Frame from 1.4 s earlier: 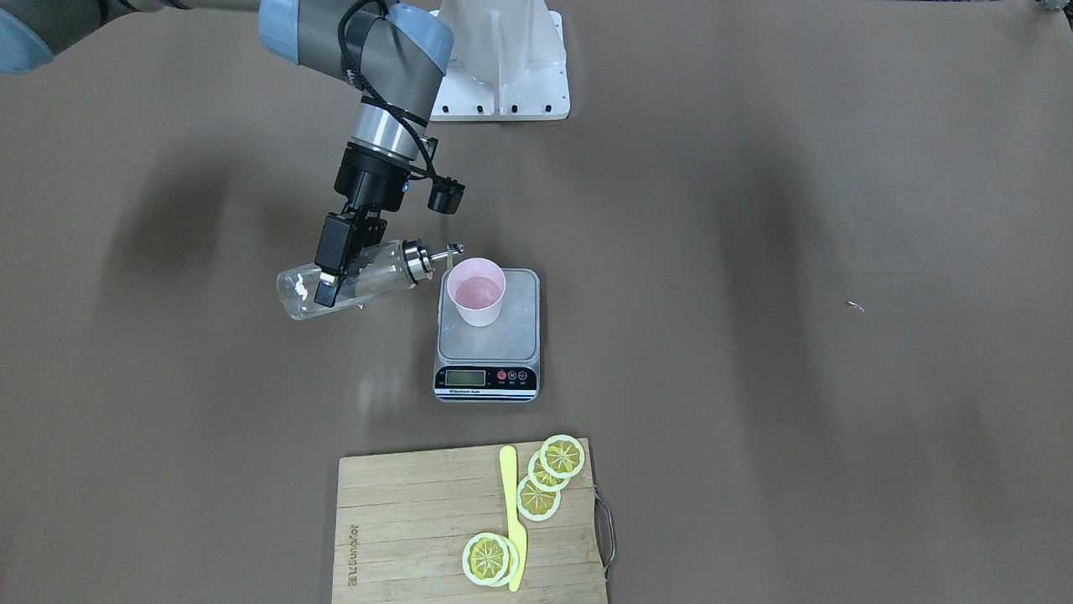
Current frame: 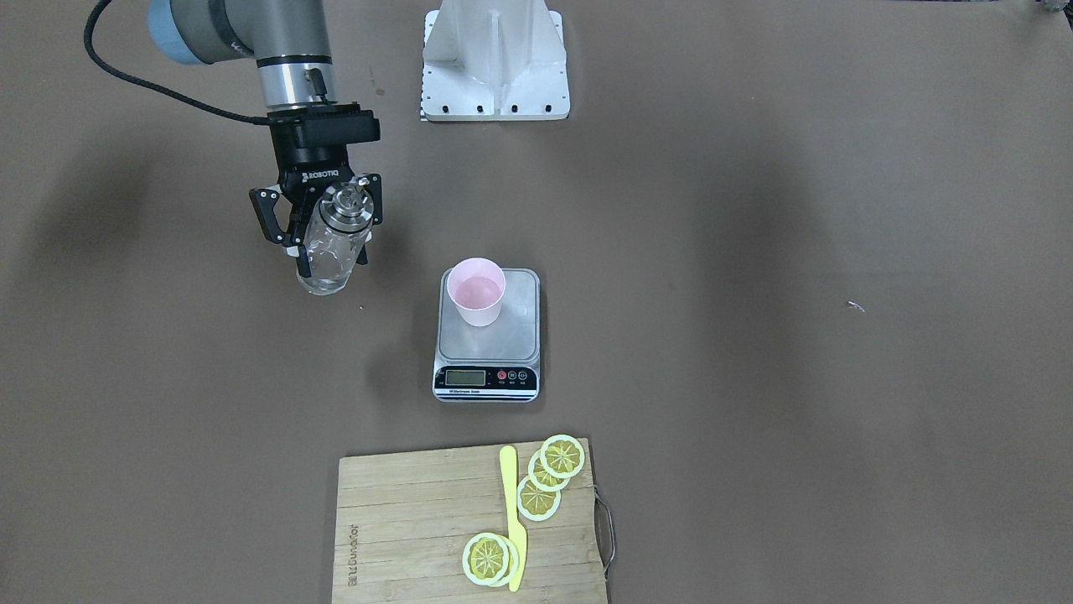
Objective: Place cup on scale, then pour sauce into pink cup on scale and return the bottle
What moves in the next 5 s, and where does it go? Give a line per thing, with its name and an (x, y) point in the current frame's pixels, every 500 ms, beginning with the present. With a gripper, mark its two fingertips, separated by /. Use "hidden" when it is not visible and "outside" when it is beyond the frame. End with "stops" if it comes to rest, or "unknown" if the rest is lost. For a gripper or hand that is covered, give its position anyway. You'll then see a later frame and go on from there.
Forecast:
clear glass bottle with metal spout: (335, 240) (310, 266) (287, 291) (299, 295) stops
robot's right gripper: (350, 265)/(297, 276) (310, 288)/(257, 301) (324, 311)/(275, 328) (336, 311)/(289, 330) (340, 306)/(294, 325) (333, 308)/(288, 326) (329, 313)/(284, 330) (334, 311)/(286, 329) (338, 302)/(276, 327) (329, 301)/(265, 325) (333, 294)/(270, 317)

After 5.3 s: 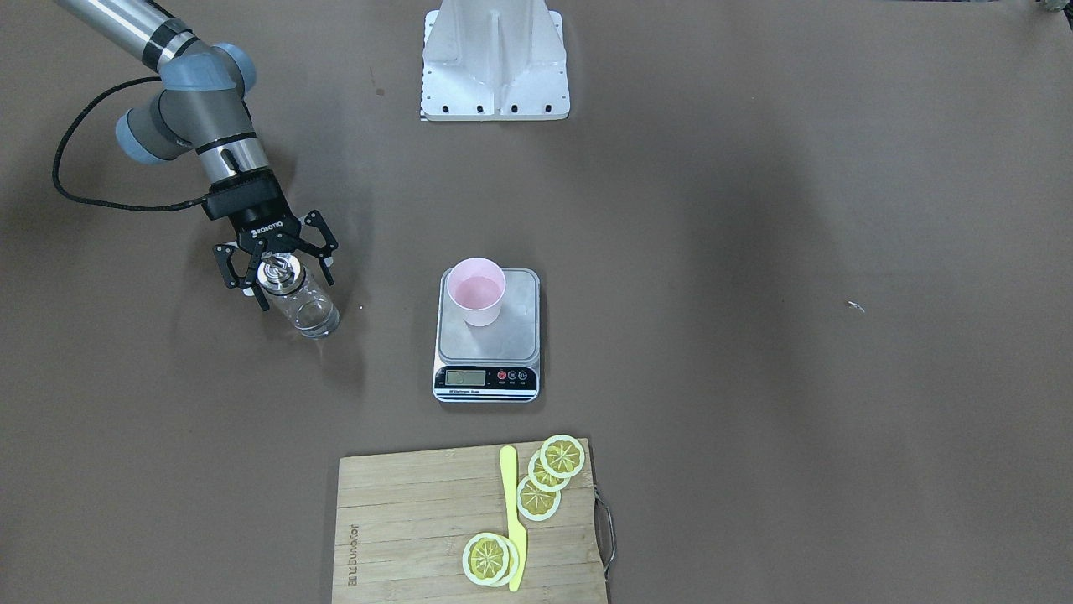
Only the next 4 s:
robot's right gripper: (331, 289)/(269, 312) (312, 272)/(250, 295) (260, 248)/(194, 269) (200, 264)/(126, 281) (113, 322)/(33, 339) (10, 368)/outside outside outside outside

